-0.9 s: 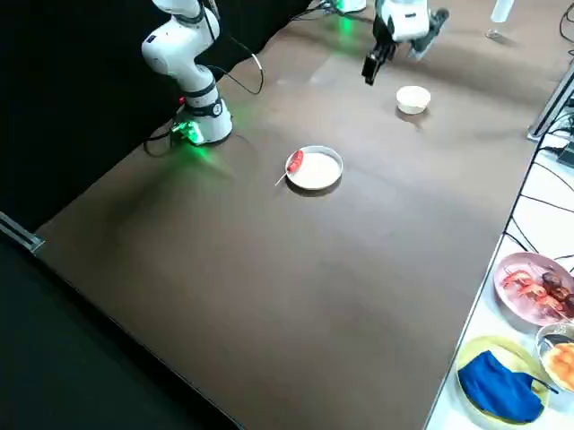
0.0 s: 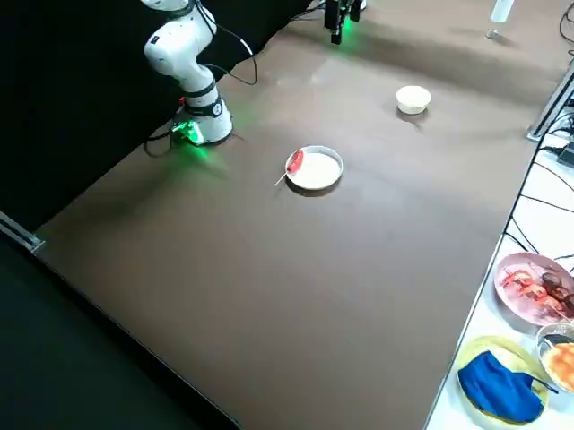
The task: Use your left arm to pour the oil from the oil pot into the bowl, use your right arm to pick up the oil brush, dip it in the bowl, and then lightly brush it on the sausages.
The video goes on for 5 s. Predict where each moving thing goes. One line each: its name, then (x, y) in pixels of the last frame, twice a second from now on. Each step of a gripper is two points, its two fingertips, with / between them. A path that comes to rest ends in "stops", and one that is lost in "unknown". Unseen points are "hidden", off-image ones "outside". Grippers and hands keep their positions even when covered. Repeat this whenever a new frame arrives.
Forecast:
robot's right gripper: (336, 43)/(352, 22) (341, 35)/(358, 14) (360, 47)/(377, 26) (360, 49)/(377, 28) (360, 57)/(377, 36) stops

